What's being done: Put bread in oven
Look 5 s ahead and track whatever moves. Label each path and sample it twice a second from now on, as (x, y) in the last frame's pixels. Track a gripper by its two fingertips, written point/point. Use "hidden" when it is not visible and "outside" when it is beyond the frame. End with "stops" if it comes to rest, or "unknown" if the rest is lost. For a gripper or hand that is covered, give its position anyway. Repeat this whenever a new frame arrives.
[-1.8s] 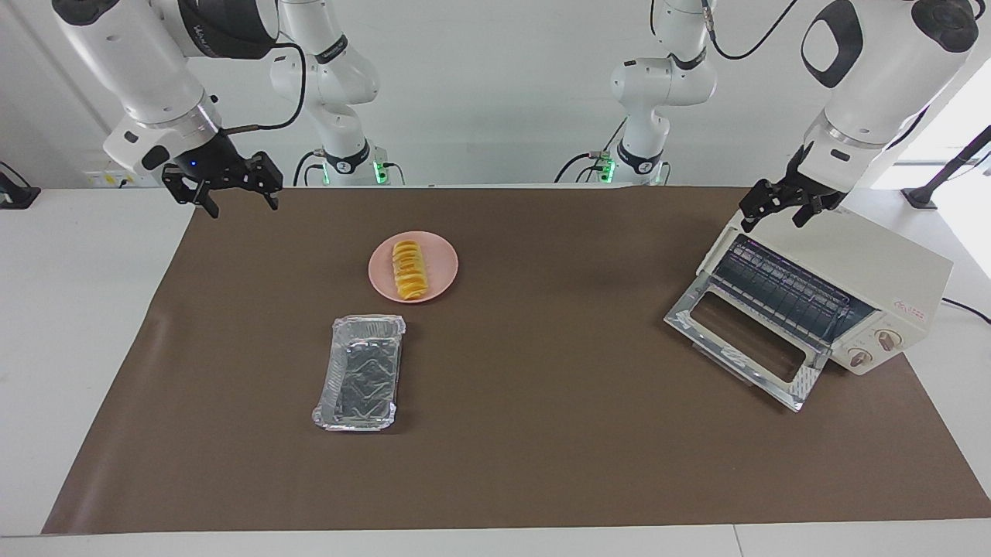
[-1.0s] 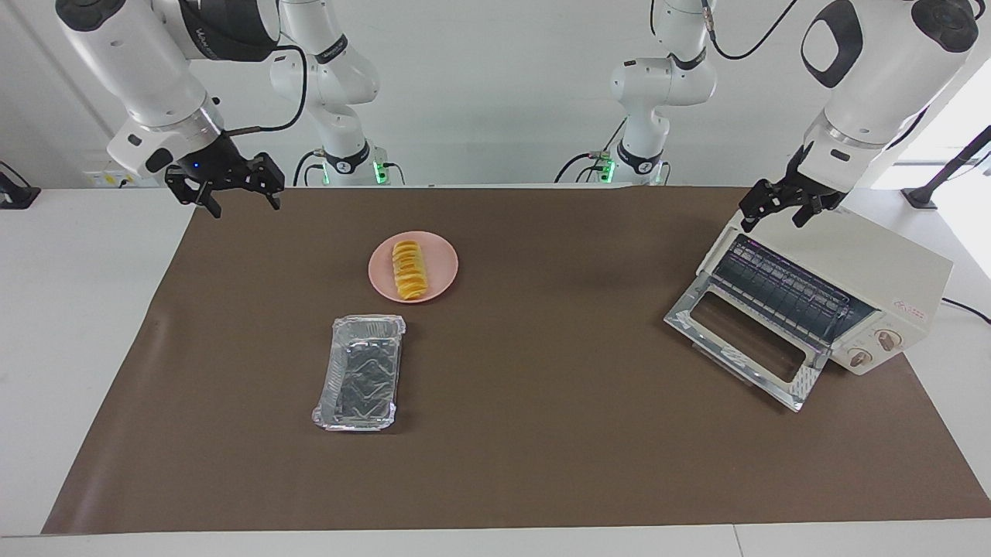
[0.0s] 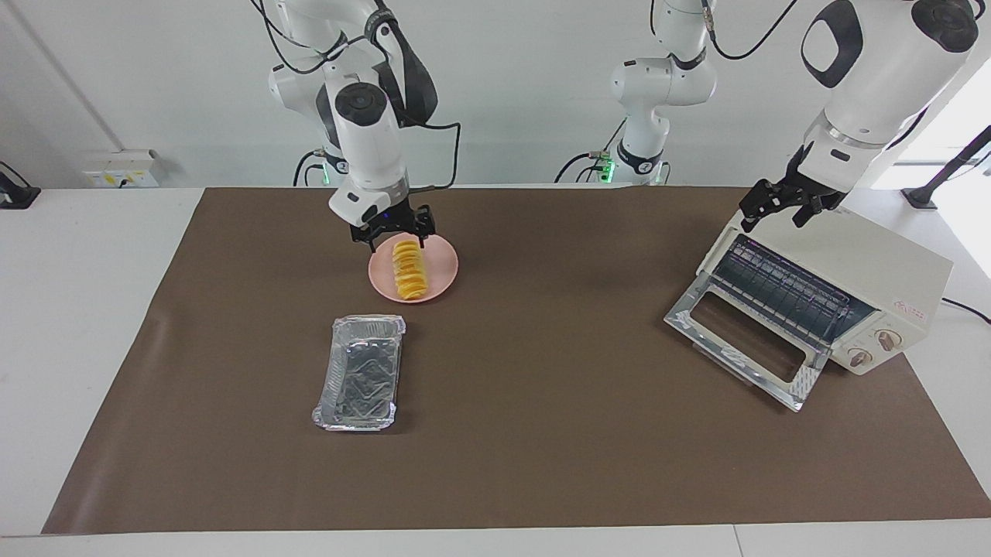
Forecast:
yellow ridged bread: (409, 269) (409, 269) (409, 269) (410, 272) (390, 284) (369, 299) (362, 343) (358, 376) (360, 383) stops
robot's right gripper: (373, 248)/(417, 244) (393, 274)/(433, 269) (398, 284)/(433, 279) (411, 285)/(420, 284) (399, 277)/(405, 277) (364, 315)/(370, 314) (350, 371)/(356, 370) (349, 389)/(355, 388) (349, 397)/(356, 396) (329, 396)/(371, 392) (310, 383)/(358, 380)

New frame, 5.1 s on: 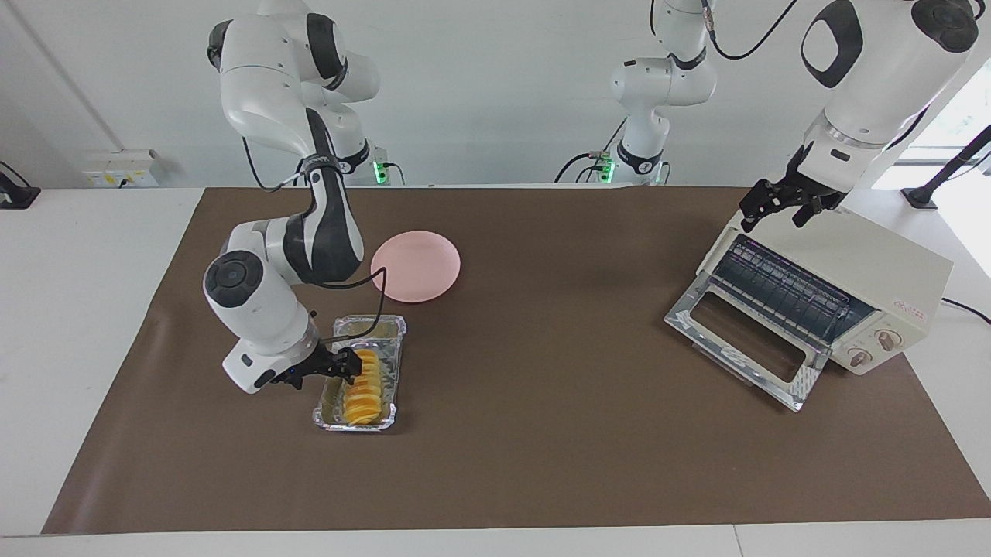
yellow ridged bread: (364, 387) (364, 387) (359, 387) (367, 383) (369, 365) (457, 329) (529, 315) (561, 321) (557, 326) stops
aluminium foil tray: (361, 371) (361, 371) (361, 371) (367, 369) (373, 351) (464, 315) (539, 302) (570, 307) (567, 313) stops
robot's left gripper: (749, 228)/(798, 222) (749, 228)/(798, 222) (749, 228)/(798, 222) (749, 228)/(798, 222) (749, 228)/(798, 222) (749, 228)/(798, 222) (749, 228)/(798, 222) (749, 228)/(798, 222) (749, 228)/(798, 222) (749, 228)/(797, 222) (700, 235)/(751, 233)
robot's right gripper: (301, 385)/(349, 381) (309, 394)/(353, 388) (328, 390)/(342, 388) (336, 389)/(336, 388) (338, 367)/(338, 367) (416, 331)/(417, 331) (525, 295)/(526, 295) (534, 323)/(534, 323) (533, 326)/(533, 326) (513, 325)/(545, 323) (403, 306)/(454, 306)

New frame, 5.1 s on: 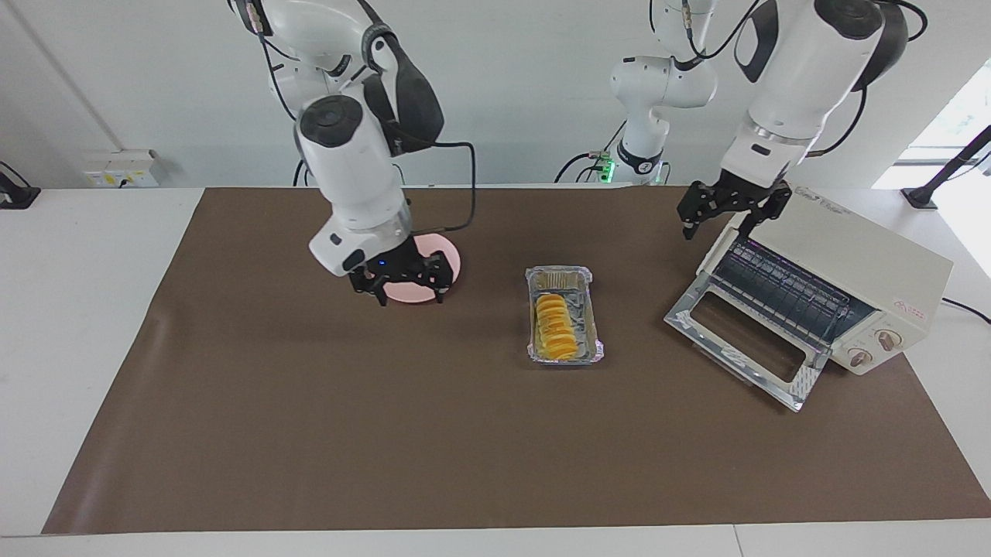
yellow ridged bread: (556, 328) (556, 328) (556, 328) (556, 328) (555, 327) (557, 327) (602, 327) (722, 323) (776, 312) (788, 301) (791, 297)
aluminium foil tray: (562, 316) (562, 316) (562, 316) (562, 316) (562, 315) (565, 315) (608, 316) (718, 309) (767, 300) (783, 290) (788, 289)
robot's left gripper: (685, 237)/(736, 235) (575, 284)/(622, 283) (524, 308)/(566, 306) (511, 307)/(552, 304) (515, 309)/(541, 306) (529, 308)/(530, 308) (562, 306)/(563, 306) (686, 309)/(686, 309) (737, 309)/(737, 308) (749, 298)/(750, 298) (755, 293)/(756, 293)
robot's right gripper: (383, 301)/(434, 299) (258, 271)/(313, 260) (226, 229)/(280, 219) (214, 224)/(271, 216) (218, 204)/(274, 198) stops

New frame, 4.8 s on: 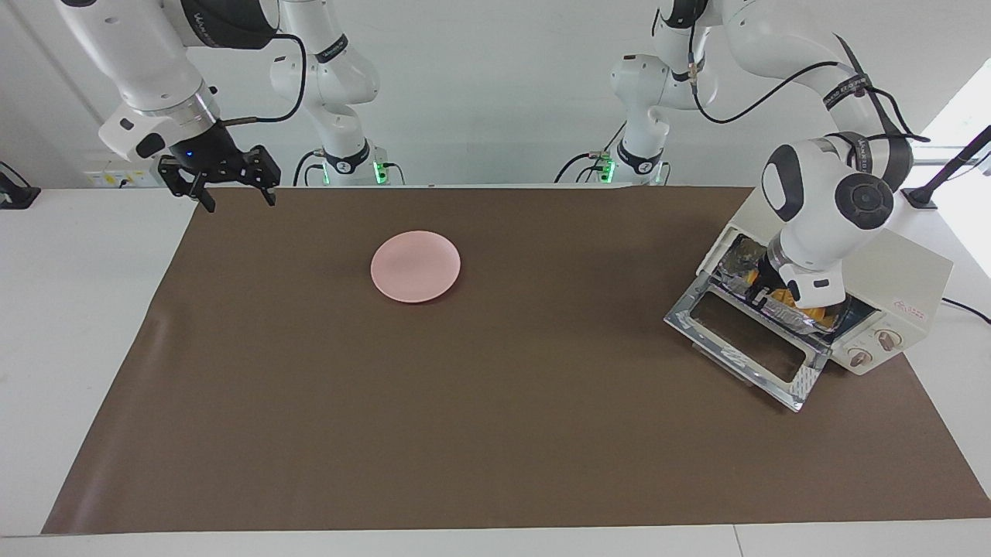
robot's left gripper: (753, 295)/(754, 294) (762, 294)/(763, 293) (762, 296)/(763, 294) (753, 313)/(773, 284) (750, 312)/(782, 282) (745, 244)/(787, 226) (749, 191)/(796, 182) (749, 188)/(794, 179) (732, 205)/(779, 199) (739, 200)/(786, 194) (750, 206)/(798, 200)

